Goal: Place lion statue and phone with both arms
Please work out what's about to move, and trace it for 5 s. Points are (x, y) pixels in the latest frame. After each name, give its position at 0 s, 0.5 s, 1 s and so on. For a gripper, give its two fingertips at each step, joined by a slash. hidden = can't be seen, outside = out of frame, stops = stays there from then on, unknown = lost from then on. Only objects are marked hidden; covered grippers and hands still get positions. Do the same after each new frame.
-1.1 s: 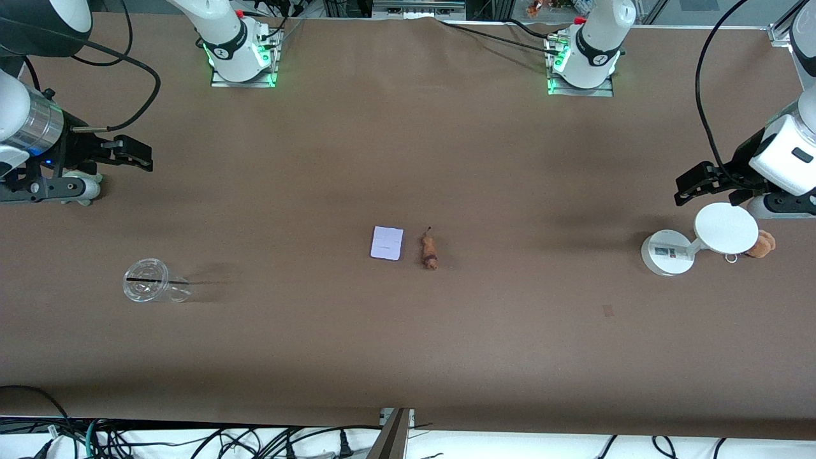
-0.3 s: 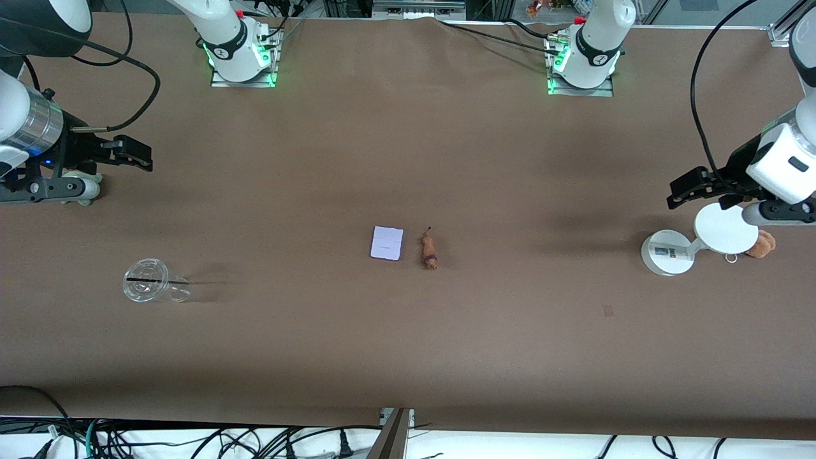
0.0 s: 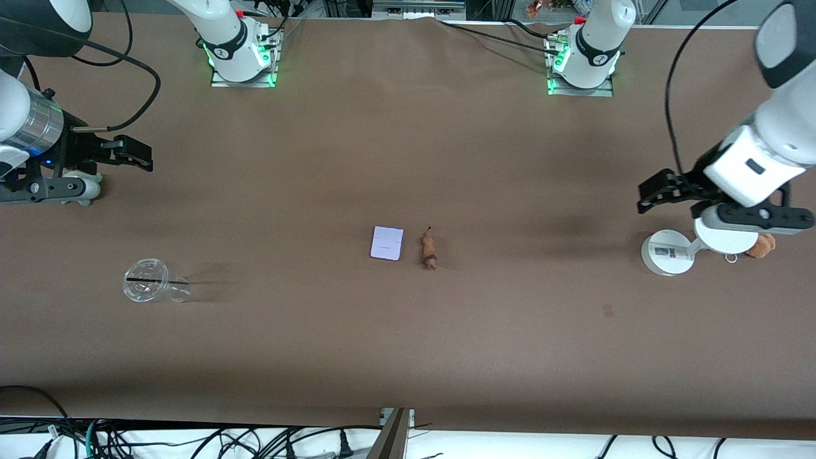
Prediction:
brown lion statue: (430, 250) (430, 250) (430, 250) hidden hidden hidden hidden hidden (603, 263) stops
robot's left gripper: (643, 208)/(692, 212) (550, 216)/(596, 218) (469, 241)/(511, 236) (414, 257)/(450, 251) (409, 257)/(441, 249) (420, 258)/(432, 255) (470, 275)/(483, 273) (560, 257)/(574, 257) (597, 262)/(610, 263) (599, 269)/(612, 270) (592, 270)/(622, 273)
robot's right gripper: (97, 170)/(148, 167) (98, 170)/(149, 167) (98, 171)/(149, 168) (105, 177)/(155, 174) (130, 189)/(177, 185) (175, 223)/(218, 219) (263, 257)/(301, 259) (343, 250)/(378, 255) (371, 243)/(404, 246) stops

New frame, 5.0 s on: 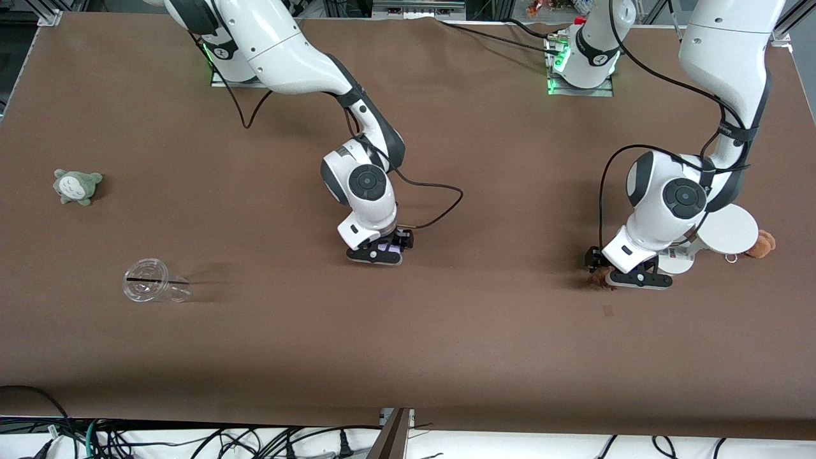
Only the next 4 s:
lavender folded phone: (385, 244) (354, 263) (284, 285) (234, 291) (225, 293) stops
robot's left gripper: (593, 270)/(620, 273) (607, 261)/(647, 263) (681, 232)/(730, 234) (713, 209)/(768, 211) (714, 205)/(771, 208) (709, 207)/(763, 210) (703, 209)/(757, 212) stops
robot's right gripper: (369, 244)/(401, 248) (358, 261)/(386, 264) (265, 294)/(295, 292) (216, 296)/(246, 293) (209, 297)/(239, 293) (194, 307)/(230, 302) (145, 284)/(190, 278) (113, 217)/(161, 211) (78, 171)/(130, 165)

